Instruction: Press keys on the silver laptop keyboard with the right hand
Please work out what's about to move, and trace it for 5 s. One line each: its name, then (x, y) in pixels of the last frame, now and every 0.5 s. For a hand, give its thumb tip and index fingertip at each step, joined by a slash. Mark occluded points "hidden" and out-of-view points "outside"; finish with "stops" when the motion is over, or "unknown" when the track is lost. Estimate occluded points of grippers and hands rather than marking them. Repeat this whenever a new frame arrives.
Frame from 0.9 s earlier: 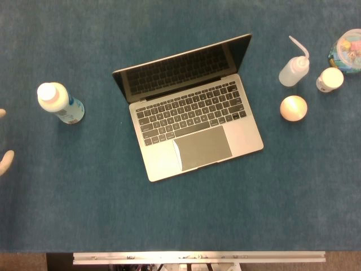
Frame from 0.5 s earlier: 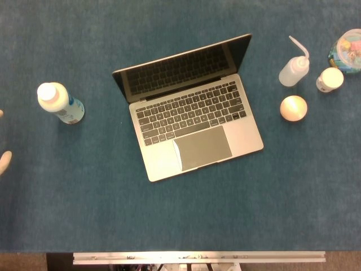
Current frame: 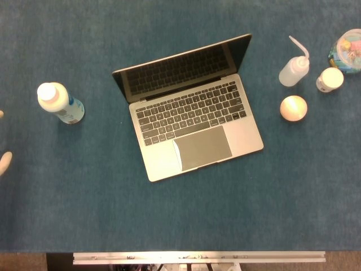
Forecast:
left robot hand: (9, 154)/(2, 114) (7, 154)/(0, 114) (3, 156)/(0, 116) (0, 159)/(0, 119) outside outside outside outside outside outside outside
right robot hand: outside (322, 152)/(311, 125) (253, 177)/(250, 138) (228, 182)/(232, 152) (220, 181)/(225, 151) (217, 177)/(223, 148) (216, 177)/(222, 148) (215, 181)/(220, 152) (218, 174)/(225, 145) (217, 172)/(225, 144) (213, 182)/(219, 153)

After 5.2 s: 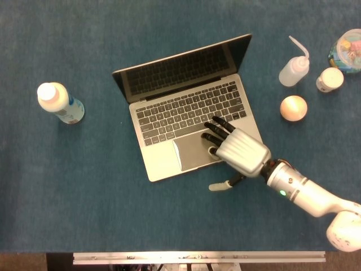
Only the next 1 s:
right robot hand: (211, 187)/(216, 158) (249, 168)/(253, 135) (359, 135)/(355, 93)

